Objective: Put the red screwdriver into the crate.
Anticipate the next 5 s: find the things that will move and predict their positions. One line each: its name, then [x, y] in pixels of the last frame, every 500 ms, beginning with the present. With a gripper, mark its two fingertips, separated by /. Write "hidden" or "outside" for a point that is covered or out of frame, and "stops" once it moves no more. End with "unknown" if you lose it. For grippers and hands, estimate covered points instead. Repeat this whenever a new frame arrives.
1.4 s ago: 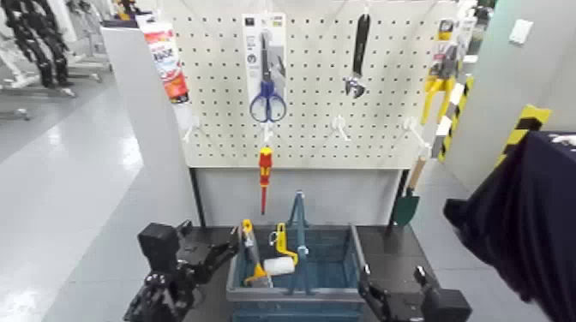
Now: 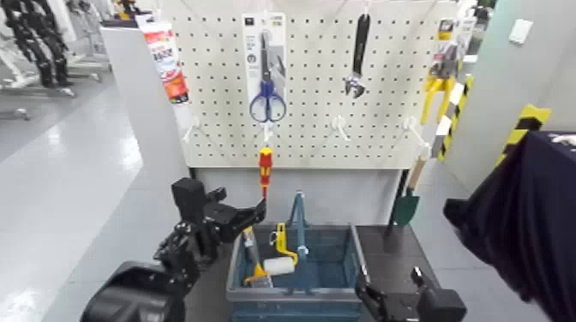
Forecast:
red screwdriver: [265, 176] [266, 176] [266, 176] [267, 176] [265, 175] [267, 174] [267, 173] [261, 176] [256, 195] [265, 227] [279, 249]
robot's left gripper: [225, 193]/[264, 203] [236, 177]/[273, 189] [245, 166]/[279, 181] [252, 162]/[282, 177] [265, 163]/[276, 168] [269, 163]/[276, 166] [269, 162]/[277, 165] [263, 162]/[271, 165] [257, 184]/[265, 186] [266, 215]/[274, 216] [279, 238]/[287, 238]

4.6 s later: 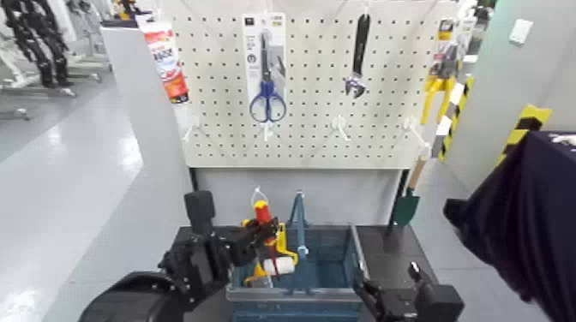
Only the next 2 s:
red screwdriver: [267, 234] [282, 253] [272, 261] [264, 283] [264, 283]
robot's left gripper: [268, 221]/[276, 222] [277, 238]/[290, 239] [257, 232]/[285, 232] [234, 212]/[268, 217] [210, 218]/[251, 227]

